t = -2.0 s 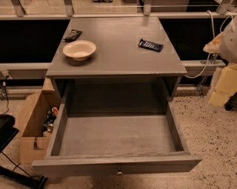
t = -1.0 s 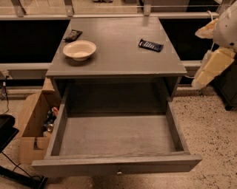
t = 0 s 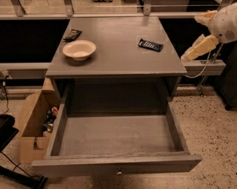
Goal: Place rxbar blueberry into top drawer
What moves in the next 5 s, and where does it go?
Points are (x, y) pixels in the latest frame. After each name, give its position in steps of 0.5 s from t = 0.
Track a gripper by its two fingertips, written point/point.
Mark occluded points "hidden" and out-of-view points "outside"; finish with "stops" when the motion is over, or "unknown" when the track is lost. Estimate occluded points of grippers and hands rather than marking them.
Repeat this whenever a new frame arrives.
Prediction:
dark blue rxbar blueberry: (151, 45) (151, 45) (151, 45) (151, 45) (151, 45) (151, 45) (151, 45) (151, 45) (149, 46) (147, 47) (143, 50)
robot gripper: (183, 59)/(195, 18) (180, 57)/(193, 17) (174, 49)/(190, 17) (162, 43)/(181, 22) (155, 39)/(176, 22) (145, 48)/(166, 28) (140, 56)/(159, 33) (140, 58)/(159, 36) (139, 58)/(156, 39) (139, 57)/(152, 43) (140, 56)/(147, 47)

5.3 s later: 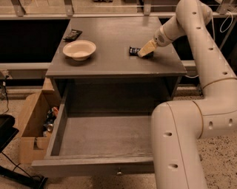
dark blue rxbar blueberry: (141, 52) (141, 49) (141, 46) (147, 38) (150, 42) (151, 48) (149, 48) (147, 49) (143, 46) (143, 46) (142, 48)
robot gripper: (140, 55)/(144, 50) (140, 51)/(144, 47) (140, 48)/(144, 44) (147, 40)/(150, 36) (150, 44)/(154, 40) (150, 50)/(154, 47) (149, 49)/(153, 46) (146, 50)/(151, 48) (142, 46)/(147, 45) (141, 47)/(147, 46) (140, 48)/(146, 47)

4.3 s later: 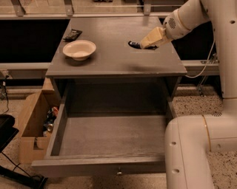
dark blue rxbar blueberry: (143, 46) (142, 47) (140, 47) (139, 47) (138, 48) (142, 48) (149, 49) (159, 50) (169, 48) (183, 47) (194, 51)
robot gripper: (142, 46)/(147, 45) (140, 47)/(146, 47) (138, 47)/(145, 47) (136, 46)/(143, 46) (135, 47)/(143, 47) (137, 47)/(146, 47) (144, 48)/(154, 48) (153, 49)/(163, 49) (163, 47)/(173, 47) (177, 46)/(188, 46) (188, 48)/(200, 49)

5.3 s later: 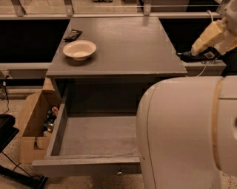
dark blue rxbar blueberry: (199, 56) (199, 66) (186, 83) (174, 94) hidden hidden hidden hidden hidden hidden hidden
robot gripper: (194, 53)/(206, 54) (196, 63)/(206, 64) (184, 81)/(191, 82) (168, 98)/(174, 98) (153, 112)/(158, 111) (149, 123)/(154, 120) (148, 129)/(153, 121) (147, 137)/(157, 113) (146, 140)/(160, 107) (146, 138)/(161, 104) (152, 129)/(158, 95)

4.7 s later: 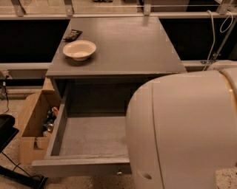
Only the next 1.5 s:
robot gripper: (147, 135)/(162, 102) (154, 125)/(155, 92) (176, 131)/(171, 90) (196, 139)/(190, 91)

